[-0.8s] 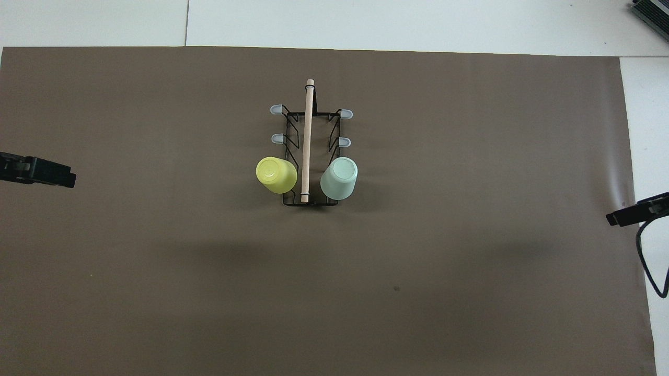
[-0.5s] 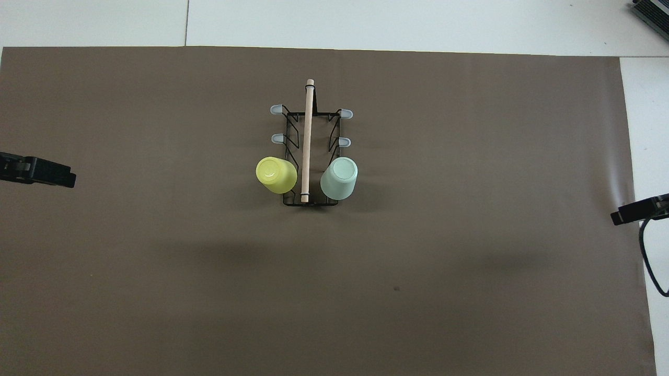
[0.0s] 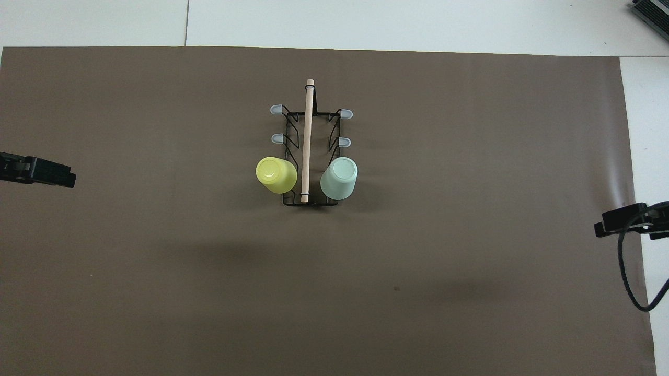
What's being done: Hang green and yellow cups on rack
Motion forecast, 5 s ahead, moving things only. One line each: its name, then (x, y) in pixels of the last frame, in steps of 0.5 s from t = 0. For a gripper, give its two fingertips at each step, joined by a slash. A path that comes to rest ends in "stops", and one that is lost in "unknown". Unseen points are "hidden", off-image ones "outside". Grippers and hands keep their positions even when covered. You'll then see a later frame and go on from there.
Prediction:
robot's left gripper: (71, 178)/(14, 173) (70, 178)/(13, 172) (65, 175)/(8, 170) (59, 174)/(3, 171) stops
robot's right gripper: (649, 231)/(599, 229) (646, 239)/(594, 241) (617, 238)/(565, 246) (622, 224)/(572, 229) (619, 218)/(570, 223) (638, 217)/(584, 222) (647, 208)/(593, 212) (646, 202)/(591, 207) (643, 198)/(588, 203) (647, 194)/(592, 200) (648, 194)/(592, 200)

